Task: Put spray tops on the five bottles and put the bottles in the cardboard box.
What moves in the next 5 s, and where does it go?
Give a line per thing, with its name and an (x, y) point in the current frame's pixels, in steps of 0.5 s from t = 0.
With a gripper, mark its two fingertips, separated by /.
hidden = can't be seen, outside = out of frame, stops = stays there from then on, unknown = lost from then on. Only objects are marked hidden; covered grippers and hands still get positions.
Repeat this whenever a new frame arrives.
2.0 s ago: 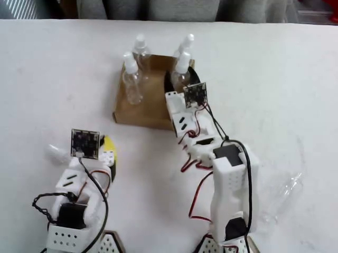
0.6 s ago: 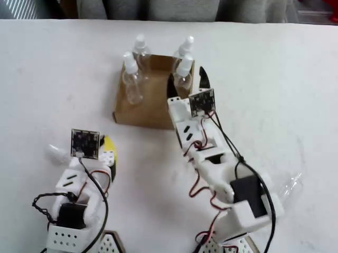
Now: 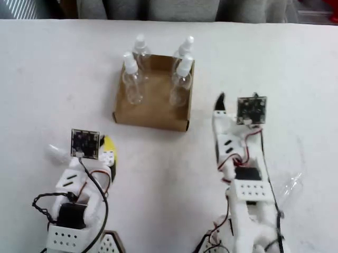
clear plastic bottle: (280, 198) hidden hidden hidden hidden hidden hidden hidden hidden hidden (249, 170)
right gripper: (223, 92)/(256, 93) (261, 152)/(293, 156) (281, 183)/(305, 196) (281, 181)/(304, 196) (280, 180)/(303, 195) (279, 178)/(301, 195) (277, 178)/(299, 195) (276, 180)/(297, 197) (279, 182)/(296, 197) (289, 171)/(303, 185) (264, 155)/(282, 164)

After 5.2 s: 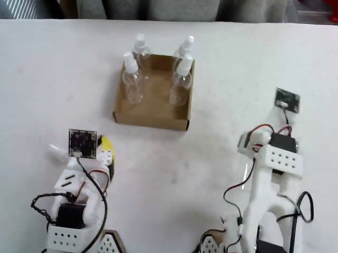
left gripper: (100, 135)/(104, 135) (85, 140)/(89, 139) (69, 145)/(75, 143) (54, 150)/(61, 147) (42, 156)/(59, 142) (38, 156)/(56, 138) (41, 159)/(60, 140) (45, 155)/(63, 139) (47, 146)/(61, 135) (49, 137)/(59, 131) (58, 101)/(71, 98)
right gripper: (245, 150)/(265, 155) (237, 150)/(258, 153) (230, 150)/(251, 151) (223, 149)/(244, 149) (218, 148)/(239, 147) (217, 148)/(238, 147) (216, 148)/(237, 147) (215, 146)/(236, 145) (214, 143)/(235, 141) (212, 140)/(234, 138) (193, 131)/(214, 126)

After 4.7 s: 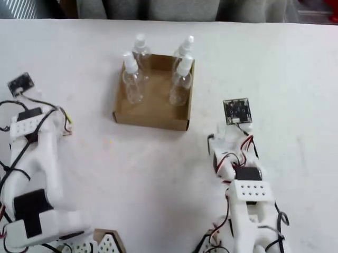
white spray top: hidden hidden (98, 46) (139, 30) (155, 39) (164, 58) (168, 80) (173, 103) (178, 111) (180, 110) (181, 110)
left gripper: (50, 134)/(58, 130) (64, 80)/(79, 76) (85, 31)/(107, 28) (122, 14)/(153, 14) (140, 20)/(172, 24) (153, 38)/(181, 45) (160, 63)/(185, 71) (167, 88)/(189, 96) (174, 99)/(194, 108) (177, 99)/(196, 109) (178, 99)/(196, 109)
right gripper: (212, 139)/(233, 137) (181, 126)/(202, 119) (157, 116)/(176, 106) (159, 117)/(176, 110) (160, 117)/(178, 111) (161, 117)/(179, 111) (161, 117)/(179, 111) (161, 117)/(179, 111) (163, 117)/(182, 111) stops

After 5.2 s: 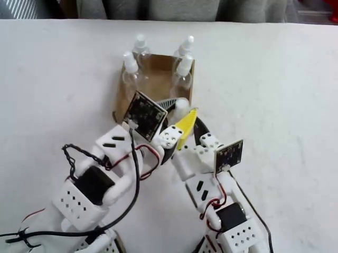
clear plastic bottle: (180, 125) (180, 125) (180, 125) (180, 125) (180, 125) (180, 125) (183, 123) (196, 112) (193, 94) (183, 87) (178, 90)
white spray top: (181, 110) (183, 113) (182, 112) (182, 112) (182, 112) (182, 109) (185, 108) (200, 99) (197, 77) (184, 65) (179, 68)
left gripper: (178, 99)/(196, 109) (179, 99)/(200, 112) (166, 99)/(187, 112) (162, 110)/(177, 119) (181, 115)/(186, 120) (189, 117)/(192, 120) (162, 119)/(165, 121) (100, 104)/(103, 105) (92, 125)/(95, 125) (92, 130)/(95, 129) (92, 130)/(96, 129)
right gripper: (165, 116)/(185, 111) (166, 116)/(186, 111) (166, 116)/(186, 111) (166, 116)/(186, 111) (166, 116)/(186, 111) (166, 116)/(186, 111) (169, 114)/(191, 109) (181, 99)/(207, 97) (178, 78)/(205, 77) (169, 70)/(192, 68) (165, 75)/(186, 73)

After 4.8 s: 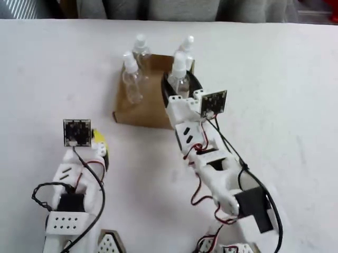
clear plastic bottle: (178, 87) (177, 94) (177, 99) (177, 102) (178, 102) (178, 105) stops
white spray top: (179, 65) (178, 72) (177, 78) (177, 81) (178, 82) (182, 86) (180, 87) (178, 87) stops
right gripper: (165, 73)/(187, 71) (165, 77)/(185, 76) (165, 84)/(185, 82) (165, 87)/(185, 86) (165, 88)/(186, 87) (166, 91)/(190, 88) (167, 89)/(196, 85) (168, 87)/(202, 82) (173, 86)/(209, 81) (196, 87)/(218, 84) (218, 88)/(226, 88)

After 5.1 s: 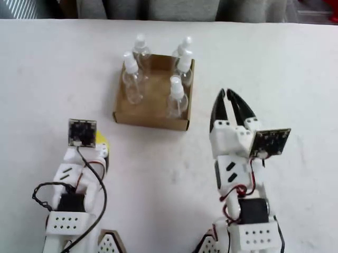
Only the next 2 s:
left gripper: (94, 131)/(97, 130) (110, 142)/(114, 143) (110, 152)/(114, 153) (83, 160)/(87, 160) (78, 161)/(81, 160)
right gripper: (223, 88)/(228, 89) (225, 117)/(230, 118) (216, 146)/(221, 147) (214, 172)/(220, 172) (218, 173)/(223, 174)

